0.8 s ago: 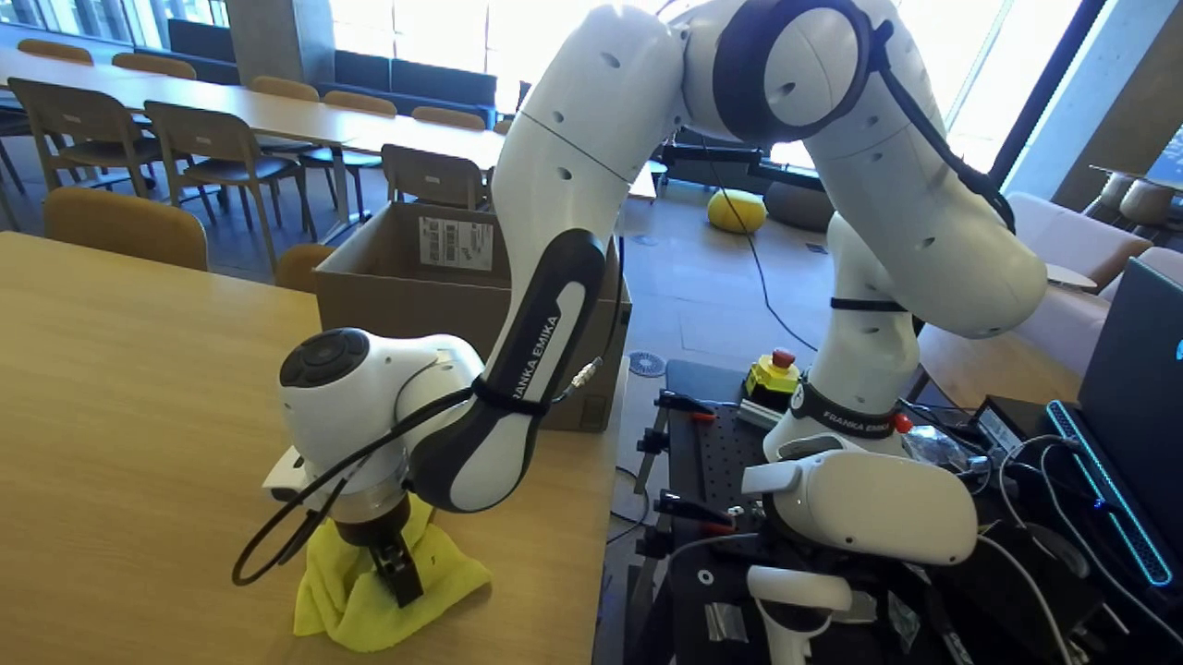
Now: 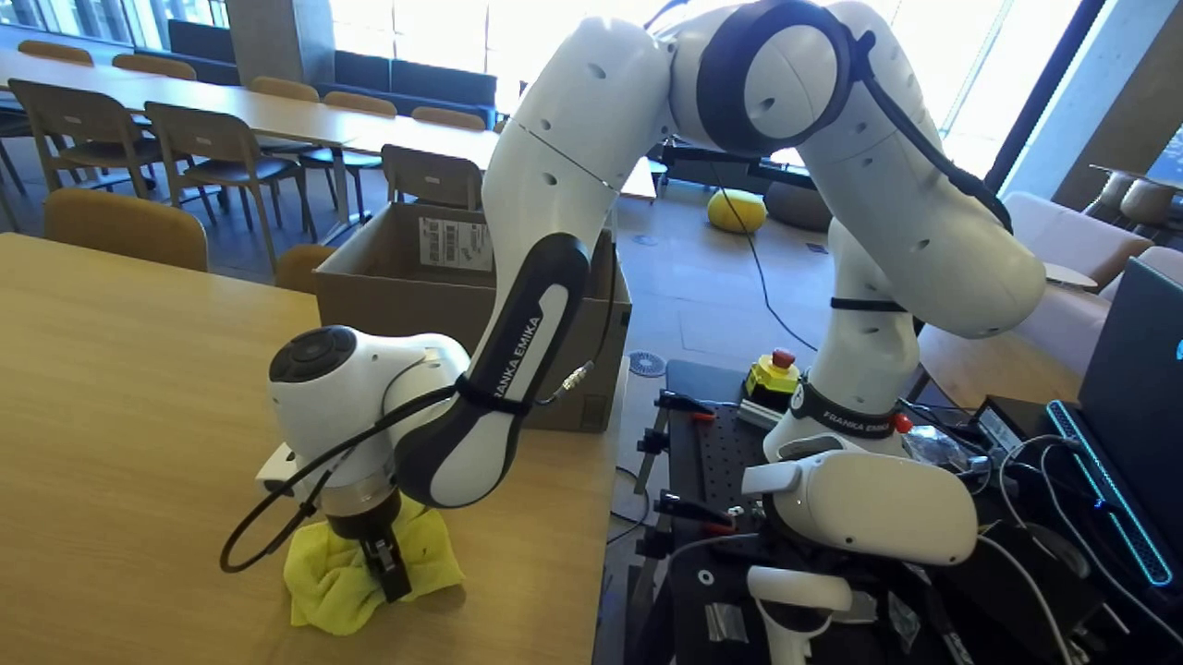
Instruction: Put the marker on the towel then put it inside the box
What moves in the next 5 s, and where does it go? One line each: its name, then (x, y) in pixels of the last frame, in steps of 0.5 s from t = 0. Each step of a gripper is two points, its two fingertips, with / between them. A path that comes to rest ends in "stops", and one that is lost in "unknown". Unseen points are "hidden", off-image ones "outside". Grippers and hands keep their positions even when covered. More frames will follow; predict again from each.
yellow towel: (372, 567) (371, 551) (390, 502) (404, 402) (423, 278) (472, 194) (511, 200) (512, 253) hidden hidden hidden
gripper: (377, 556)/(390, 582) (389, 560)/(391, 565) (402, 513)/(404, 518) (412, 410)/(413, 414) (426, 281)/(425, 284) (477, 186)/(475, 189) (514, 202)/(512, 204) (506, 259)/(504, 260) (494, 305)/(491, 307) (502, 312)/(483, 320) (511, 284)/(475, 298)

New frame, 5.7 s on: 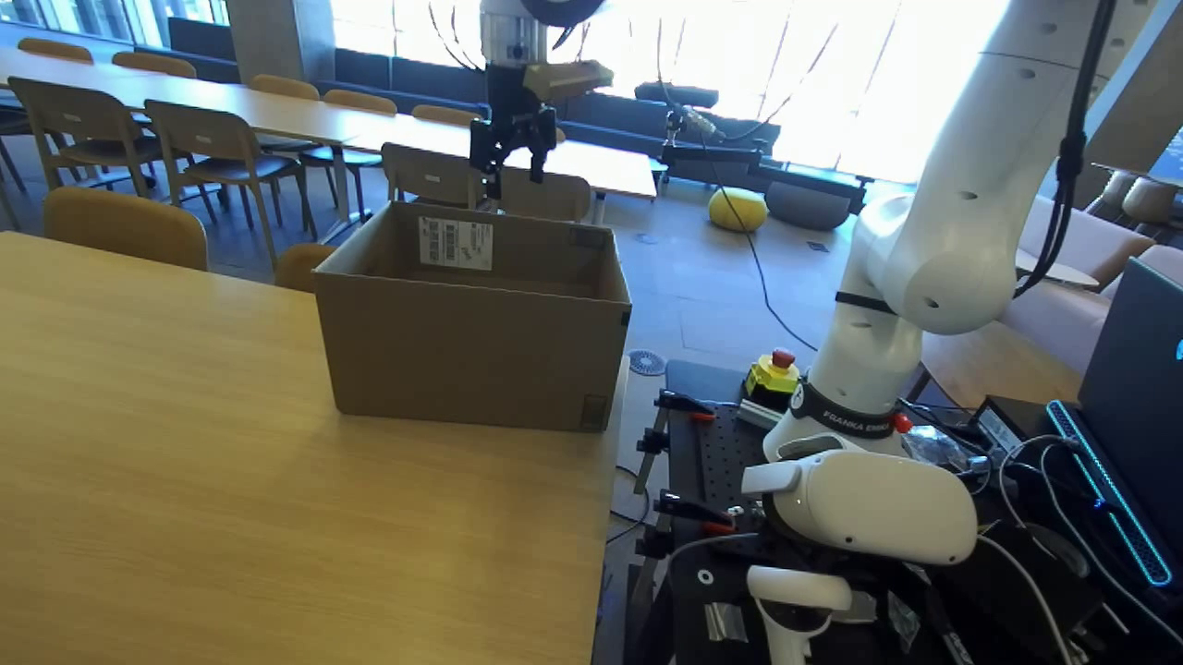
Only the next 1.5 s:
gripper: (535, 179)/(497, 195) (586, 114)/(552, 133) (634, 79)/(605, 88) (626, 94)/(595, 99)

